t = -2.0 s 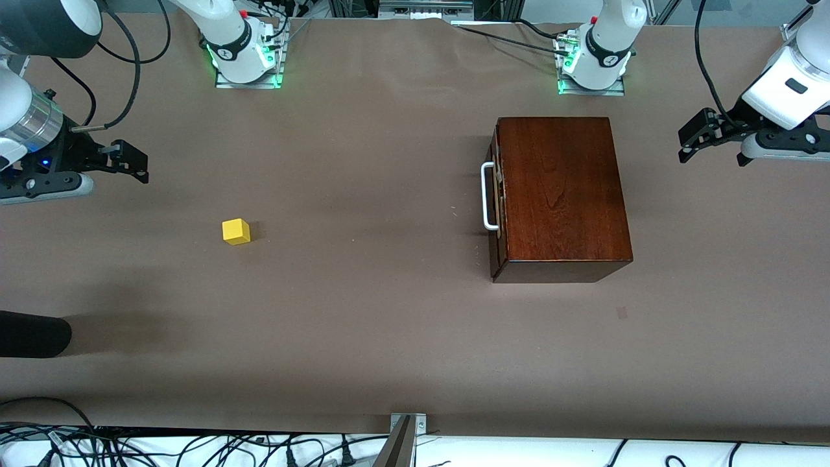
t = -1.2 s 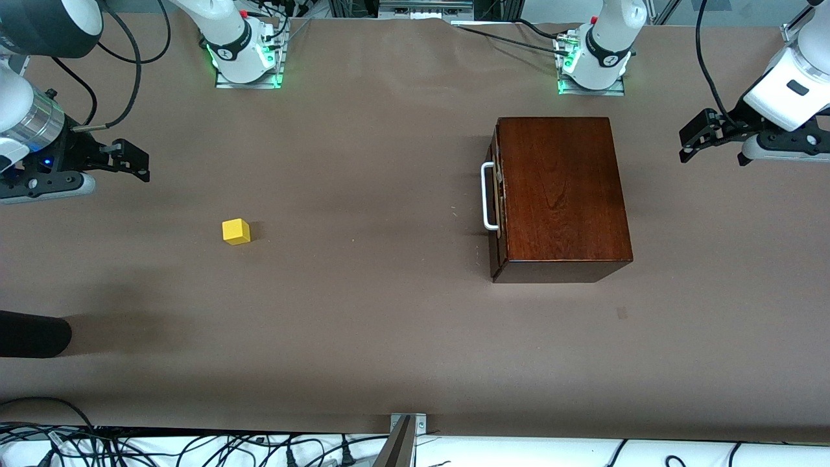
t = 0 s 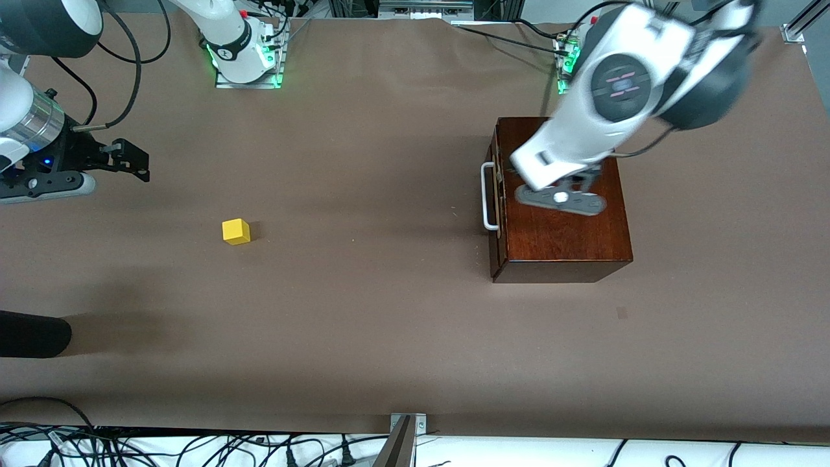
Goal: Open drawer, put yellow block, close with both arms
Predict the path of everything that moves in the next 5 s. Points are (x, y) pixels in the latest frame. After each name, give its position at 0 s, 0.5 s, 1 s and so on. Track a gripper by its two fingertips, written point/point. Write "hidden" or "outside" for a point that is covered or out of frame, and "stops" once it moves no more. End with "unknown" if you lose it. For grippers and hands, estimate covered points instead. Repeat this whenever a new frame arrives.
wooden drawer with white handle: (550, 197) (550, 197) (550, 197) (550, 197) (550, 197) (543, 197) (534, 197) (524, 197) (517, 197) (510, 197) (507, 197)
robot's left gripper: (522, 171)/(568, 179) (455, 176)/(496, 179) (458, 183)/(496, 185) (456, 189)/(493, 189) (453, 191)/(488, 190) (445, 192)/(479, 190) (426, 193)/(461, 191) (421, 194)/(456, 193) (413, 192)/(448, 191) stops
robot's right gripper: (94, 184)/(145, 178) (93, 181)/(145, 176) (94, 180)/(146, 174) (94, 179)/(146, 174) (95, 179)/(147, 173) (98, 183)/(149, 177) (118, 193)/(166, 187) (133, 201)/(178, 195) (170, 222)/(209, 217) (208, 233)/(243, 227) (216, 229)/(249, 224)

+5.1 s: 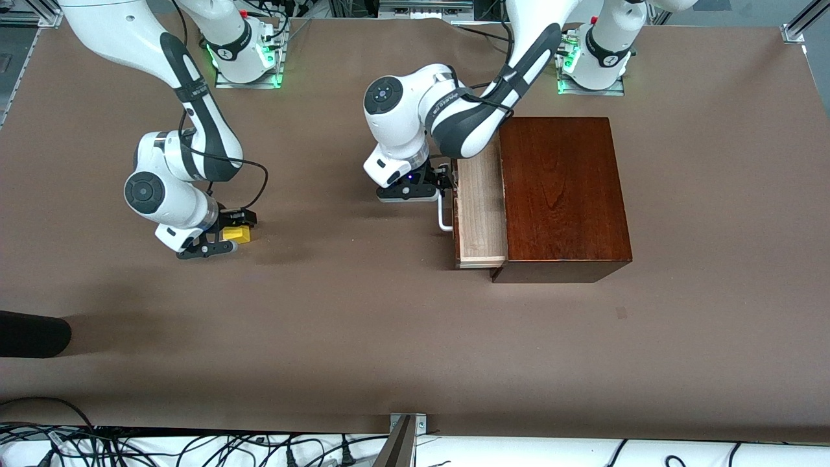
yellow block: (236, 231) (237, 231) (234, 231) (250, 226) (342, 198) (420, 172) (466, 162) (482, 163) (480, 169) (477, 176) (475, 182)
robot's left gripper: (405, 192)/(441, 191) (405, 186)/(441, 185) (458, 178)/(505, 176) (590, 200)/(643, 202) (691, 188)/(747, 190) (714, 176)/(771, 178) stops
robot's right gripper: (216, 229)/(249, 224) (227, 227)/(246, 224) (220, 231)/(240, 227) (231, 225)/(254, 217) (314, 198)/(335, 183) (407, 173)/(422, 154) (459, 168)/(466, 149) (474, 172)/(476, 154) (473, 182)/(470, 164) (469, 189)/(465, 171) (468, 191)/(464, 173)

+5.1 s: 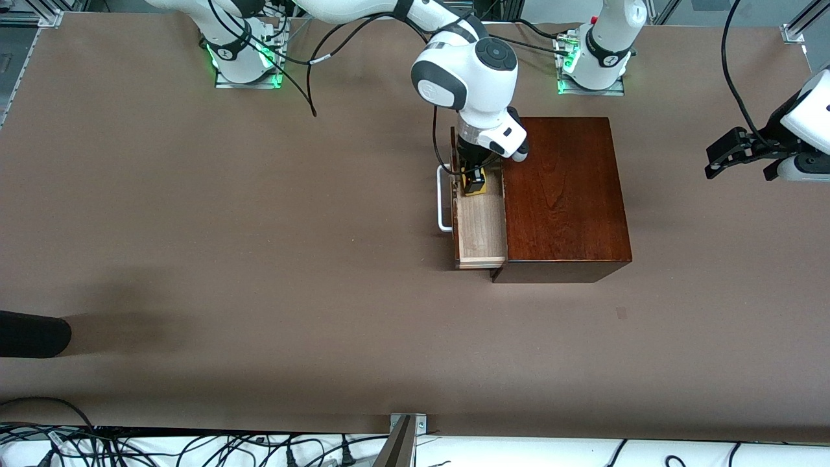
wooden drawer with white handle: (506, 197) (506, 197) (506, 197) (506, 197) (506, 197) (506, 197) (506, 197) (506, 197) (506, 197) (517, 197) (536, 197)
robot's left gripper: (710, 172)/(766, 174) (710, 172)/(766, 174) (709, 172)/(765, 174) (682, 163)/(738, 170) (604, 136)/(651, 161) (516, 122)/(544, 160) (449, 142)/(457, 182) (423, 156)/(419, 190) (433, 185)/(428, 216) (445, 187)/(441, 220) (481, 196)/(477, 230)
robot's right gripper: (468, 191)/(464, 174) (468, 197)/(463, 171) (478, 186)/(478, 153) (422, 209)/(437, 170) (263, 250)/(306, 209) (151, 217)/(203, 183) (107, 170)/(158, 147) (102, 169)/(156, 153) (106, 166)/(161, 153) (104, 166)/(160, 154) (105, 152)/(158, 144)

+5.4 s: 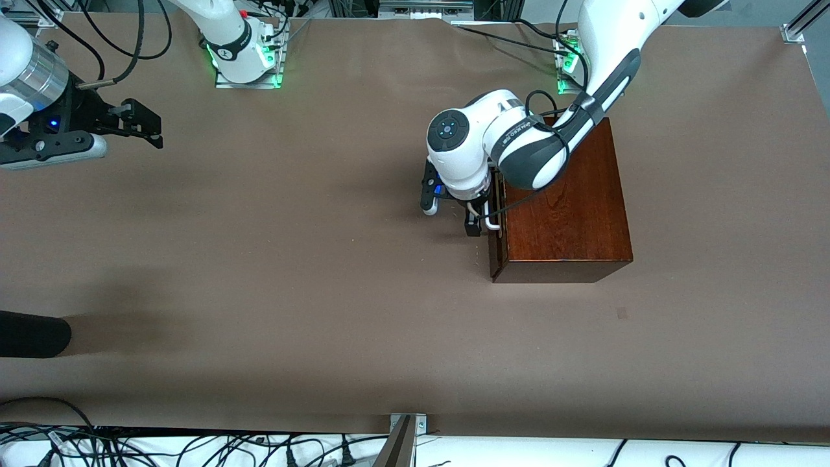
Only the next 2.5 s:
robot's left gripper: (482, 195)/(478, 230) (469, 165)/(479, 203) (574, 167)/(615, 198) (685, 161)/(746, 169) (688, 172)/(743, 173) unknown

